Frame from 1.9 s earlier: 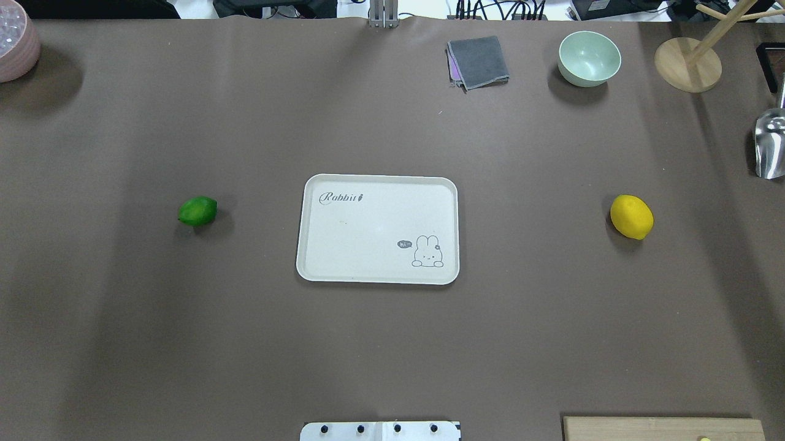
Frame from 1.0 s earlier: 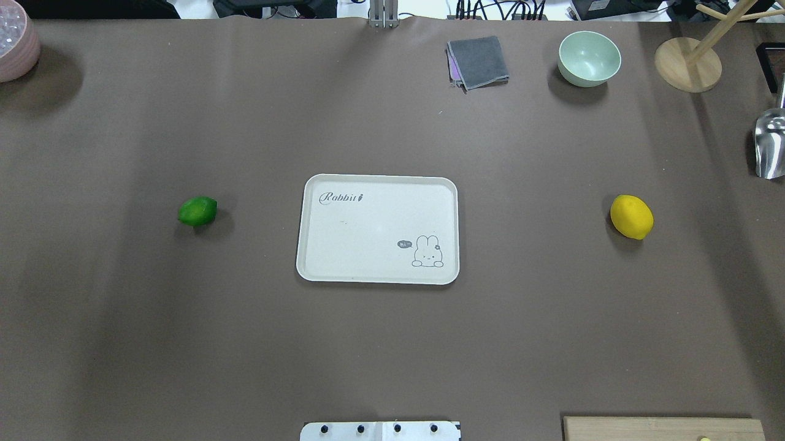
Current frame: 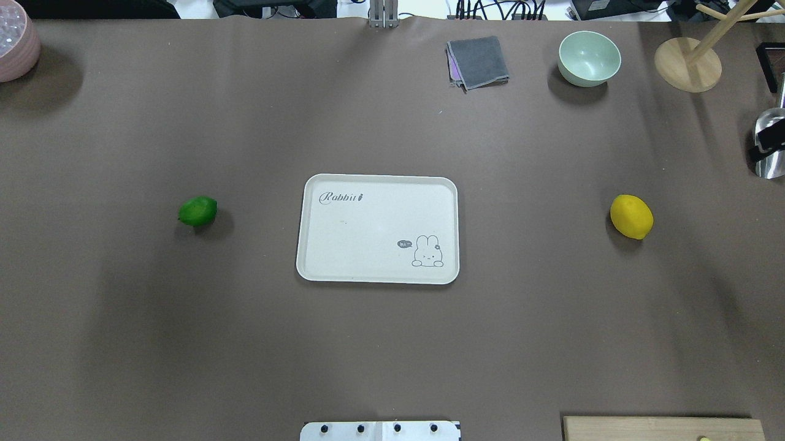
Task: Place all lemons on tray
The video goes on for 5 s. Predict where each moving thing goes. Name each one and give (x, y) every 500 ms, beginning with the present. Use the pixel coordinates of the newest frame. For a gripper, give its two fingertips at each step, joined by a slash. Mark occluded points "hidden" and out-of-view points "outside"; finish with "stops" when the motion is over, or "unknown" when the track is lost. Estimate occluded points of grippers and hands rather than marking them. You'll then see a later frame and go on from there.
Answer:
green lemon: (198, 212) (198, 212) (198, 212) (198, 212) (198, 212) (198, 212) (197, 212) (194, 211) (185, 201) (177, 204) (170, 212)
yellow lemon: (632, 217) (632, 217) (632, 217) (632, 217) (632, 217) (632, 217) (632, 217) (626, 214) (574, 179) (523, 152) (477, 144)
robot's left gripper: outside (39, 141)/(97, 130) (116, 165)/(170, 157) (151, 184)/(202, 178) (163, 190)/(209, 189) (163, 201)/(208, 202) (168, 212)/(211, 215) (174, 218)/(212, 221) (181, 211)/(193, 212) (150, 183)/(151, 183) (115, 176)/(141, 175)
robot's right gripper: (743, 158)/outside (676, 151)/(725, 146) (640, 170)/(683, 161) (630, 189)/(671, 179) (621, 200)/(660, 190) (609, 217)/(646, 205) (613, 224)/(649, 213) (615, 226)/(641, 219) (573, 191)/(598, 181) (501, 160)/(525, 146) (441, 155)/(462, 140)

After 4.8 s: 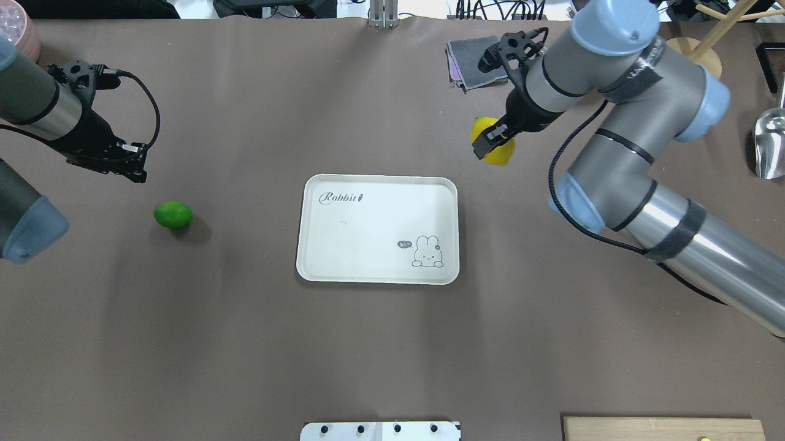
green lemon: (173, 214) (165, 208) (161, 207) (160, 210) (157, 209) (161, 209) (160, 214) (150, 214) (142, 180) (189, 137) (257, 147)
yellow lemon: (493, 141) (454, 149) (429, 165) (427, 193) (428, 209) (429, 216) stops
robot's left gripper: (132, 176)/(141, 176) (91, 180)/(140, 177) (94, 191)/(142, 185) (113, 198)/(158, 190) (130, 194)/(173, 184) (139, 201)/(180, 192) (150, 215)/(176, 210) (140, 217)/(164, 213) (129, 177)/(157, 174) (169, 138)/(200, 135) (266, 144)/(295, 142)
robot's right gripper: (461, 153)/(484, 137) (425, 157)/(446, 142) (418, 179)/(437, 163) (417, 207)/(435, 192) (421, 227)/(437, 210) (421, 229)/(441, 209) (425, 219)/(448, 197) (441, 191)/(464, 171) (490, 174)/(515, 155) (560, 159)/(591, 143) (645, 154)/(682, 144)

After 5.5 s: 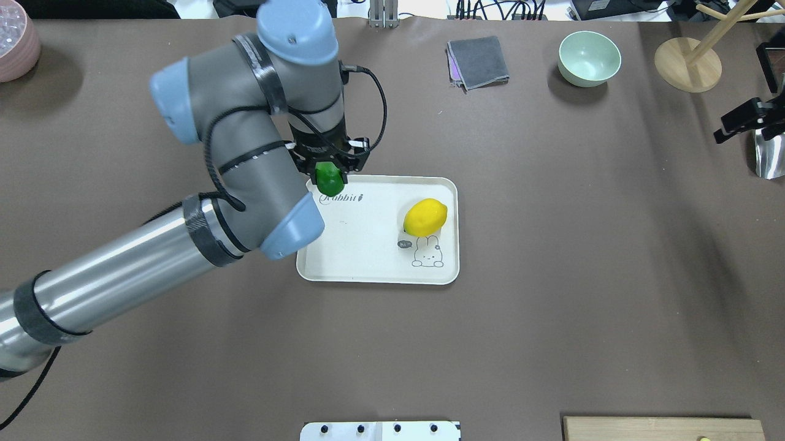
green lemon: (329, 178) (345, 201) (348, 207) stops
robot's left gripper: (314, 179)/(341, 178) (334, 203)/(358, 203) (332, 212)/(364, 212) (299, 179)/(346, 178) (181, 118)/(234, 115) (31, 111)/(88, 110) outside outside outside outside outside
robot's right gripper: (716, 141)/(761, 138) (771, 144)/outside outside outside outside outside outside stops

